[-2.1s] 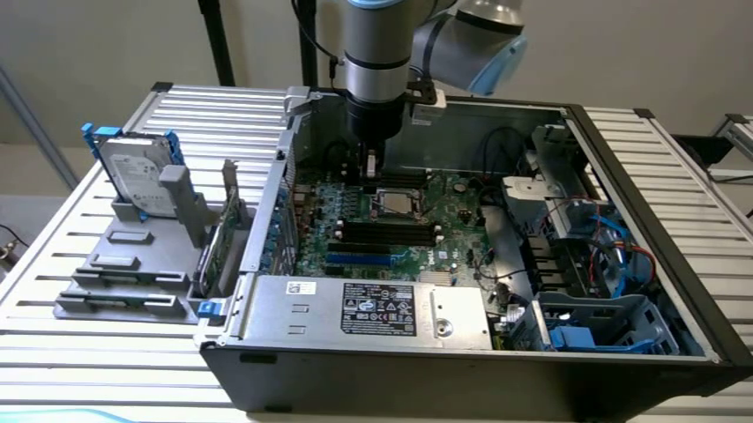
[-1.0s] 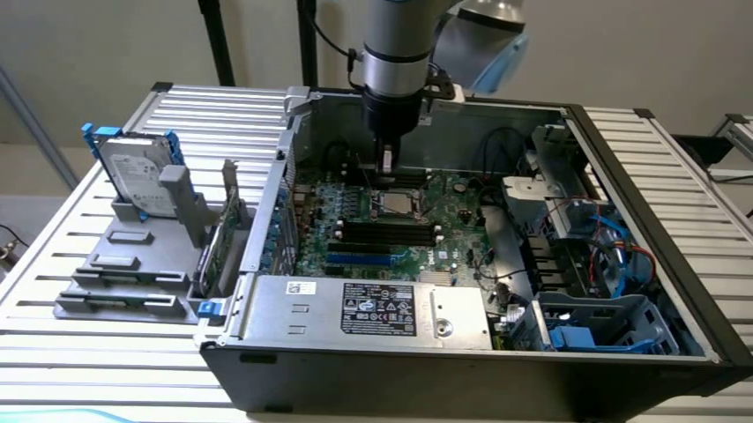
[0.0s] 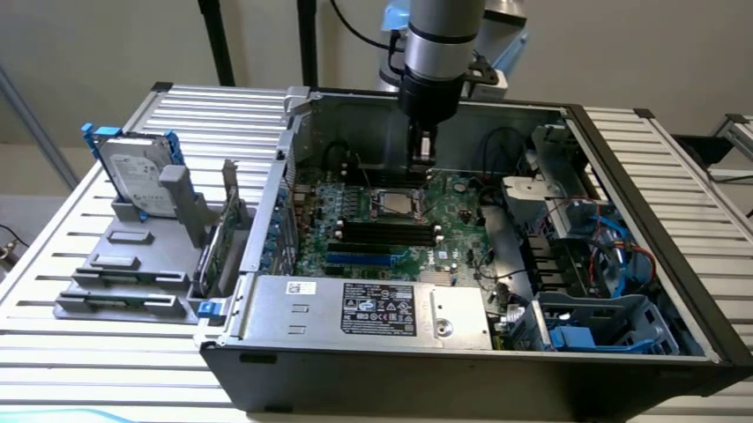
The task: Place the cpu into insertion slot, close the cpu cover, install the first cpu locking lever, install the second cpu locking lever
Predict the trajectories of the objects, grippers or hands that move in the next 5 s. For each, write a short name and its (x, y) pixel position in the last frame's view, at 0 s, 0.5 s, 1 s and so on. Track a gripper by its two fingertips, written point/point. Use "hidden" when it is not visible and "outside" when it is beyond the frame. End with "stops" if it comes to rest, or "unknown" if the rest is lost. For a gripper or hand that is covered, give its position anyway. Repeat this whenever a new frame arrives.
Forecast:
metal cpu cover: (431, 196) (431, 196) (431, 196) (431, 196) (431, 196) (430, 196) (429, 195) (428, 194) (422, 193) (415, 192) (405, 198)
gripper: (411, 182)/(411, 182) (426, 180)/(426, 180) (441, 179)/(441, 179) (456, 179)/(456, 179) (462, 184)/(462, 183) (459, 188)/(459, 188) (455, 190)/(455, 190) (449, 187)/(449, 187) (438, 183)/(438, 183) (423, 181)/(423, 181) (408, 180)/(408, 180)

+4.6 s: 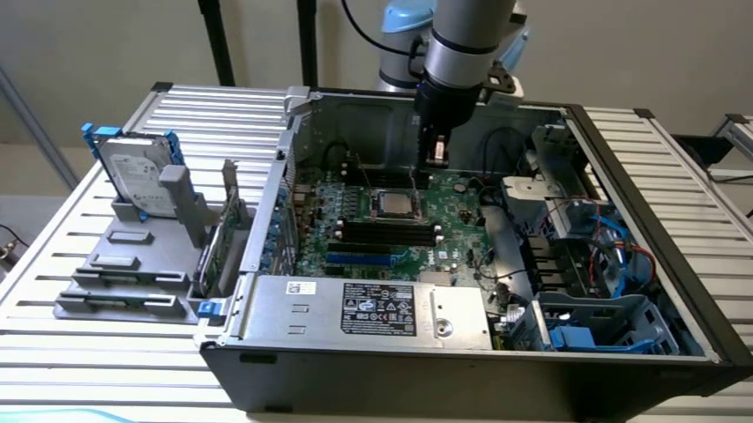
metal cpu cover: (414, 192) (403, 200) (397, 204) stops
gripper: (420, 181)/(420, 181) (405, 180)/(405, 180) (390, 179)/(390, 178) (375, 179)/(375, 179) (361, 180)/(361, 180) (360, 181)/(360, 181) (360, 181)/(360, 181) (360, 181)/(360, 181) (359, 181)/(359, 181) (350, 179)/(350, 179) (349, 177)/(349, 177)

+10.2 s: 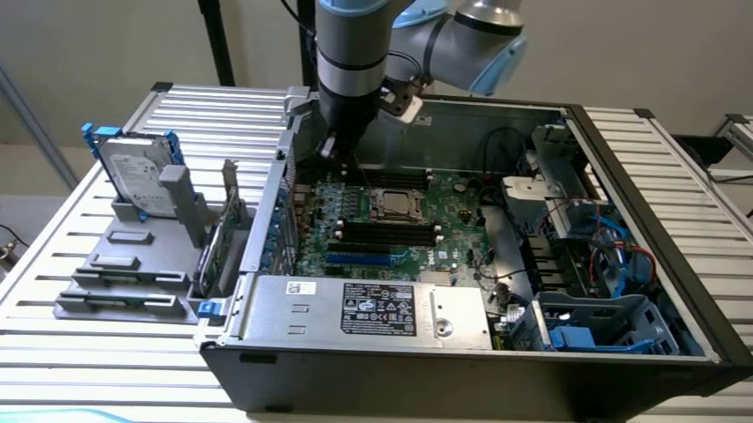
thin metal cpu locking lever: (364, 172) (364, 172) (364, 172) (364, 172) (365, 172) (371, 171) (382, 174) stops
gripper: (343, 164)/(344, 164) (345, 164)/(345, 164) (347, 161)/(347, 161) (349, 158)/(349, 158) (352, 158)/(352, 158) (360, 159)/(361, 158) (374, 159)/(374, 159) (380, 161)/(381, 160) (380, 163)/(380, 163) (378, 166)/(379, 166) (378, 170)/(378, 170)

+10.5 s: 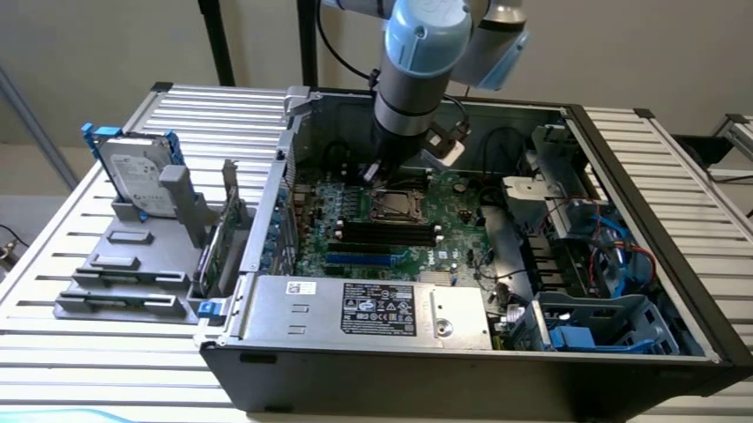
gripper: (382, 187)/(382, 187) (383, 187)/(383, 187) (385, 187)/(385, 186) (387, 187)/(387, 186) (388, 187)/(389, 186) (390, 187)/(390, 187) (392, 188)/(392, 188) (394, 189)/(394, 189) stops

